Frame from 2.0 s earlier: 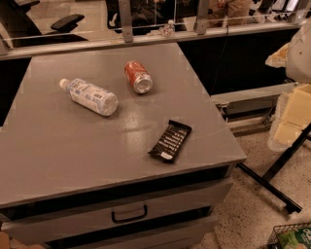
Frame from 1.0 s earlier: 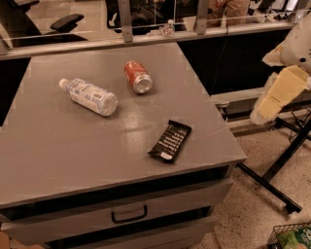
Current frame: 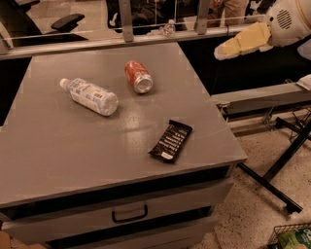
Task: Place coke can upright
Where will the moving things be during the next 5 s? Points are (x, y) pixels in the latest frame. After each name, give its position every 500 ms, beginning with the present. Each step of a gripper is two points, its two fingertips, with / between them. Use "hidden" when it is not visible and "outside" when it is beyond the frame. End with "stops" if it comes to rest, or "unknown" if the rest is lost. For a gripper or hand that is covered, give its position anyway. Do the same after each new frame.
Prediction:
robot gripper: (217, 54)/(260, 50) (207, 41)/(250, 46) (194, 43)/(240, 49) (175, 47)/(226, 54) (155, 51)/(212, 59) (146, 49)/(201, 56) (136, 45)/(191, 49) (128, 52)/(184, 51) (123, 58)/(178, 53) (119, 64)/(172, 56) (120, 68)/(166, 59)

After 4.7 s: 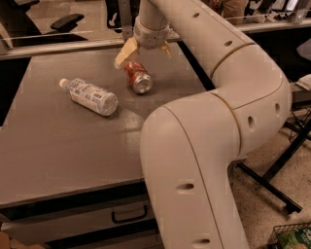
red coke can: (138, 77) (140, 76) (143, 75) (144, 72) (150, 57) (158, 40) (160, 38) (157, 41) (156, 43) (154, 47) (150, 48)
robot gripper: (117, 66)/(171, 57) (122, 69)/(163, 60) (126, 71)/(156, 63) (129, 71)/(152, 62) (133, 54)/(155, 48) (142, 37)/(162, 30) (144, 36)/(163, 27) (143, 39)/(160, 29) (141, 41)/(158, 31) (139, 45)/(155, 33) (137, 45)/(151, 33)

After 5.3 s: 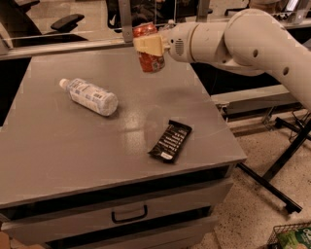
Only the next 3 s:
red coke can: (149, 48) (148, 46) (145, 43) (141, 42) (138, 42) (138, 54) (139, 67)
robot gripper: (136, 45)/(150, 32) (135, 44)/(149, 31) (132, 42)/(147, 29) (129, 42)/(144, 29) (126, 43)/(140, 29) (127, 55)/(141, 42) (128, 68)/(142, 54)

